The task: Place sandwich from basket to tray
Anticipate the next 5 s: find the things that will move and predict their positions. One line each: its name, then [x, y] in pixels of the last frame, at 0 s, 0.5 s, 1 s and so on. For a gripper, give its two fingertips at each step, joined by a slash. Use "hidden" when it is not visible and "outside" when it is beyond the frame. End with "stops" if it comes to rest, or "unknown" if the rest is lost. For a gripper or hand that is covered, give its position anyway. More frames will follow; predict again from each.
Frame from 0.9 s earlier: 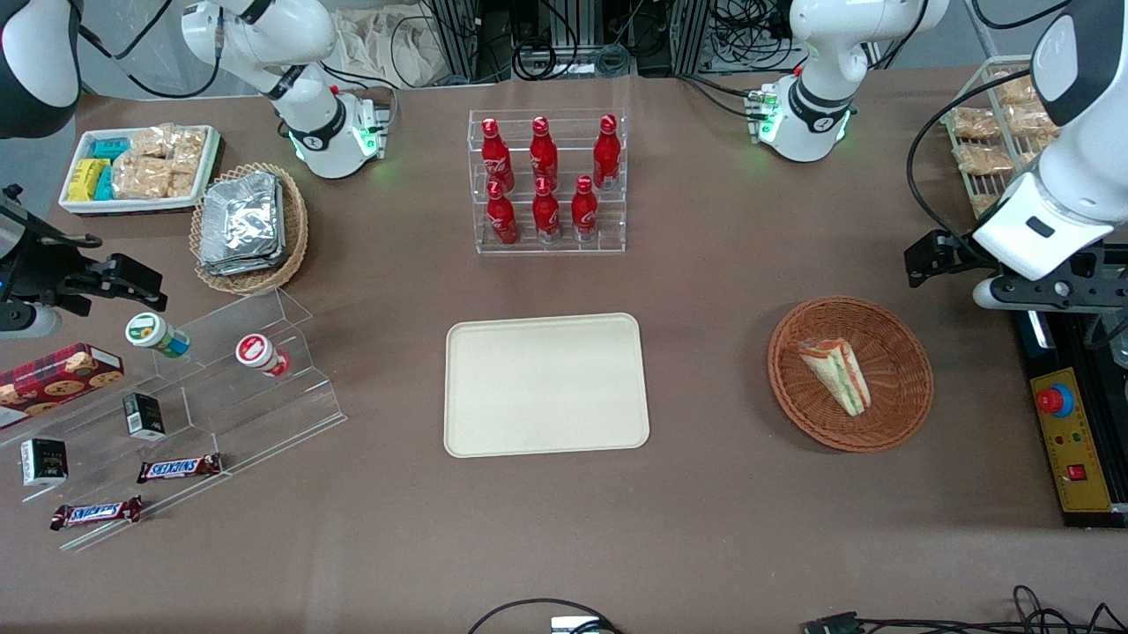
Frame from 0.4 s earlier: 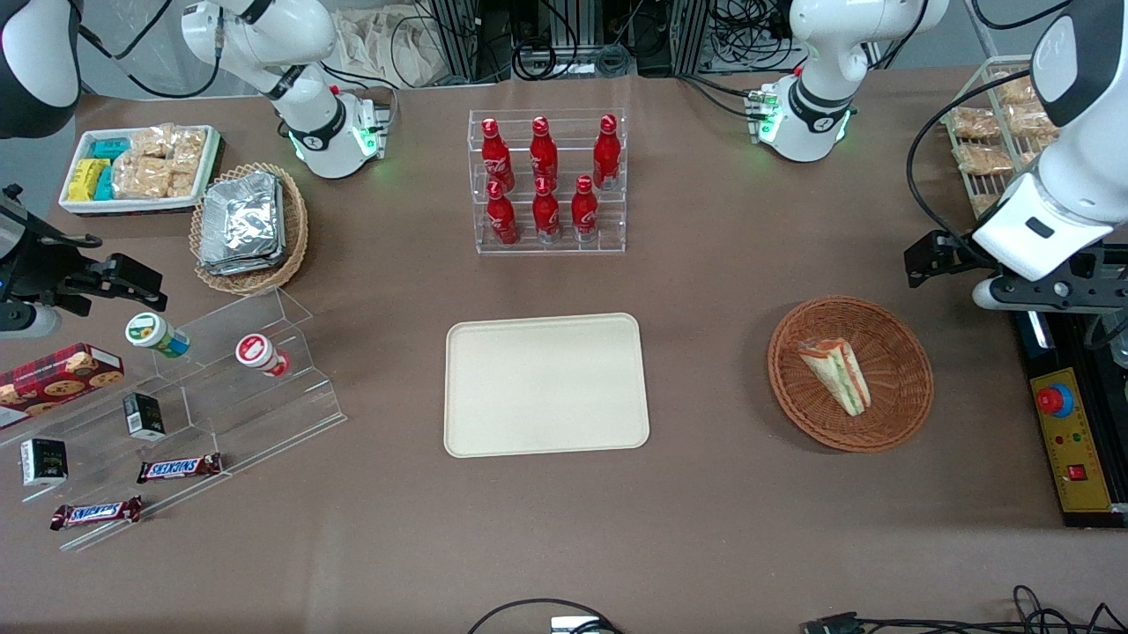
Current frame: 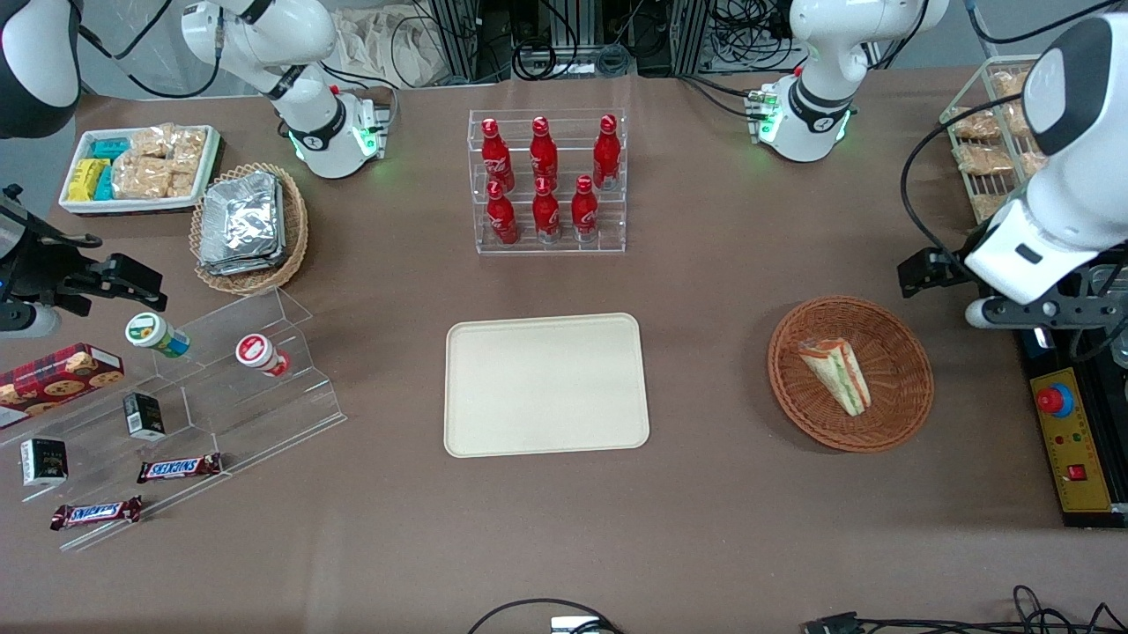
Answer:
gripper: [907, 292]/[977, 291] [865, 359]/[918, 339] [825, 379]/[870, 355] [818, 385]/[860, 361] [807, 384]/[844, 363] [831, 377]/[843, 372] [862, 364]/[873, 365] [788, 364]/[799, 365] [673, 372]/[682, 372] [618, 378]/[627, 378] [611, 381]/[633, 380]

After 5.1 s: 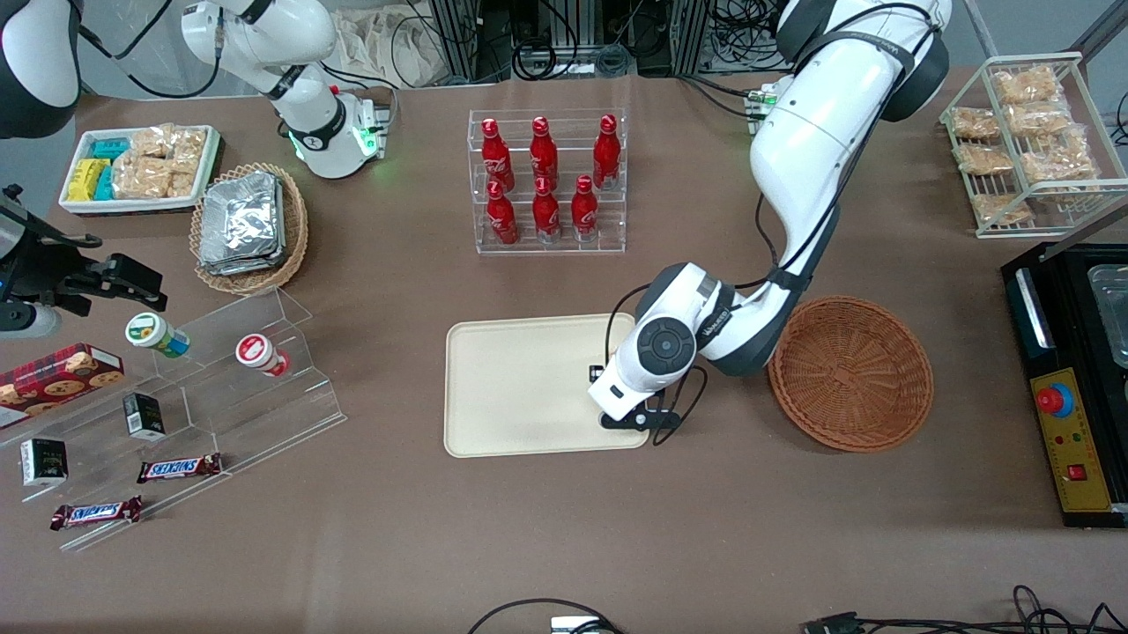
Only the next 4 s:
gripper: [609, 381]/[636, 381] [611, 388]/[661, 386] [732, 349]/[794, 338] [880, 290]/[953, 286] [892, 279]/[963, 278] [900, 266]/[971, 266] stops

